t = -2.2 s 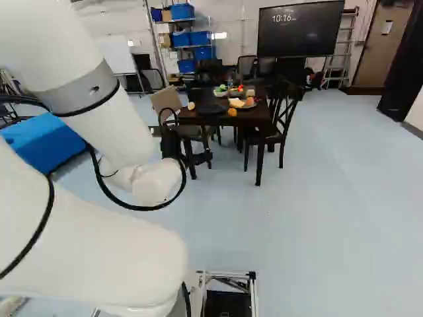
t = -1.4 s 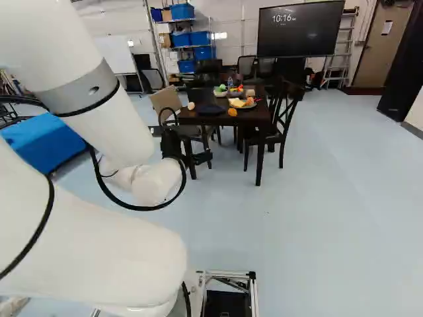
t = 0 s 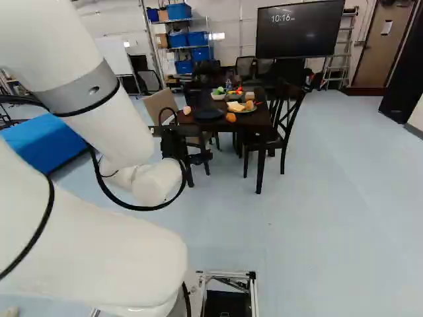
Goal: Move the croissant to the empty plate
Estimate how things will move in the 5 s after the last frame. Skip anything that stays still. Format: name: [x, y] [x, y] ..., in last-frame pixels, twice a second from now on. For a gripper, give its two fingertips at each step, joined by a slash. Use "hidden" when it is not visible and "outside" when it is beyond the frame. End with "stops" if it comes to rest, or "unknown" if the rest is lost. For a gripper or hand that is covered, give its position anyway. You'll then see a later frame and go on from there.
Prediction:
golden croissant: [231, 118] [227, 122] [217, 128] [214, 134] [215, 141] [214, 148] stops
black gripper with red fingertips: [180, 152]/[209, 151] [180, 152]/[209, 151] [180, 152]/[209, 151] [180, 152]/[209, 151] [180, 152]/[209, 151] [180, 152]/[209, 151] [181, 150]/[210, 148] [184, 147]/[212, 145] [186, 144]/[214, 142] [190, 144]/[219, 142] [194, 144]/[223, 142]

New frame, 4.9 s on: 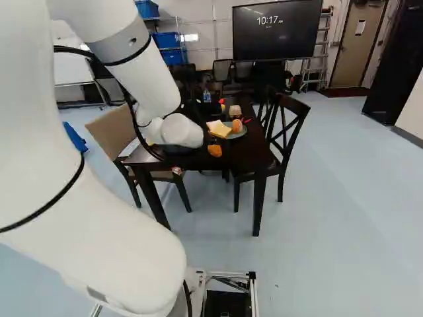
black gripper with red fingertips: [194, 144]/[223, 141] [196, 146]/[226, 143] [198, 147]/[228, 143] [198, 146]/[227, 142] [199, 147]/[228, 142] [201, 150]/[229, 145] [202, 152]/[230, 147] [202, 152]/[229, 147] [204, 151]/[227, 147] [207, 150]/[224, 147] [209, 150]/[223, 147]

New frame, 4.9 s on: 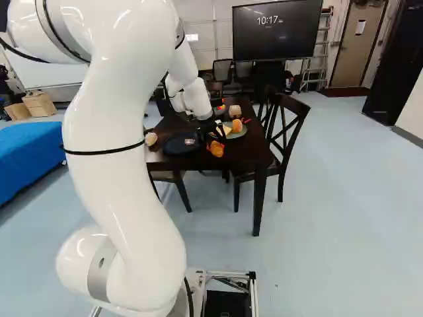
golden croissant: [216, 149] [216, 148] [210, 143] [204, 137] [195, 130] [189, 127] [188, 132] [185, 138] [184, 141] stops
black gripper with red fingertips: [209, 150]/[223, 147] [209, 149]/[223, 146] [203, 144]/[217, 140] [196, 139]/[211, 135] [187, 131]/[202, 128] [181, 129]/[196, 125] [180, 134]/[195, 130] [176, 138]/[193, 134] [172, 138]/[193, 133] [169, 137]/[195, 131] [167, 134]/[194, 128]

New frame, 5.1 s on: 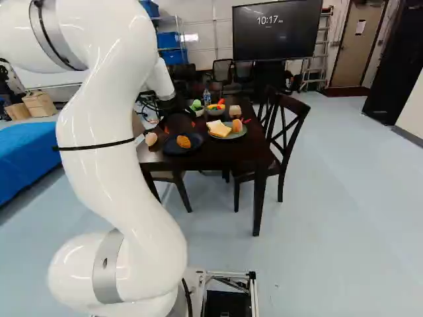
black gripper with red fingertips: [167, 133]/[194, 127] [166, 130]/[194, 124] [165, 128]/[193, 122] [165, 128]/[193, 123] [166, 130]/[195, 125] [167, 132]/[196, 127] [169, 136]/[198, 131] [171, 140]/[201, 136] [174, 143]/[203, 140] [176, 146]/[205, 143] [178, 149]/[207, 147]

